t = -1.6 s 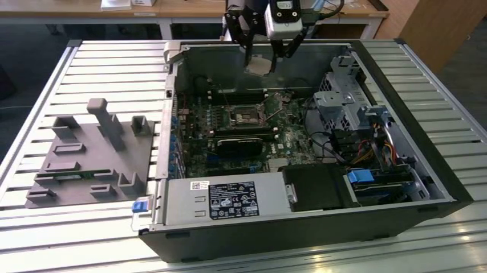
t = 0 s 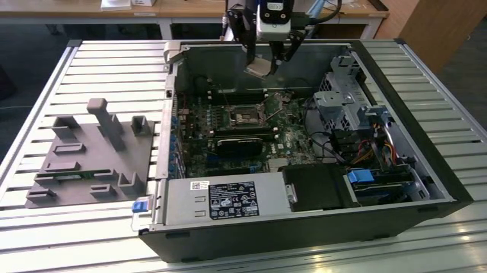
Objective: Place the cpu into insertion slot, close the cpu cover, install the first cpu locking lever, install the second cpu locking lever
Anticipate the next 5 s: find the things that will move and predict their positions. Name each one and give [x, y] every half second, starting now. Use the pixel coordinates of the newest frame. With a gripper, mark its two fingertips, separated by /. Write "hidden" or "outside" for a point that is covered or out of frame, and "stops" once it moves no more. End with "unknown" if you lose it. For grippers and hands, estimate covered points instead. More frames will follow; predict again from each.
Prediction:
gripper: [273, 71]/[253, 63] [273, 72]/[254, 63] [274, 73]/[255, 63] [274, 73]/[256, 63] [274, 74]/[256, 64] [273, 76]/[257, 64] [273, 78]/[258, 65] [272, 79]/[259, 66] stops

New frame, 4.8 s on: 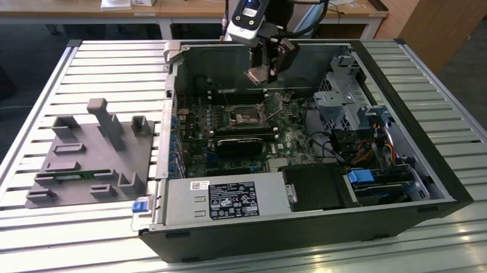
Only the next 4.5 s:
square silver cpu: [259, 75] [259, 77] [259, 78] [258, 79] [258, 81] [258, 82] [257, 83] [257, 85] stops
gripper: [271, 81]/[259, 68] [271, 82]/[258, 69] [271, 84]/[259, 70] [270, 86]/[260, 72] [269, 88]/[261, 74] [269, 89]/[261, 75] [269, 90]/[261, 76] [268, 92]/[261, 77] [267, 95]/[262, 80] [266, 96]/[262, 82]

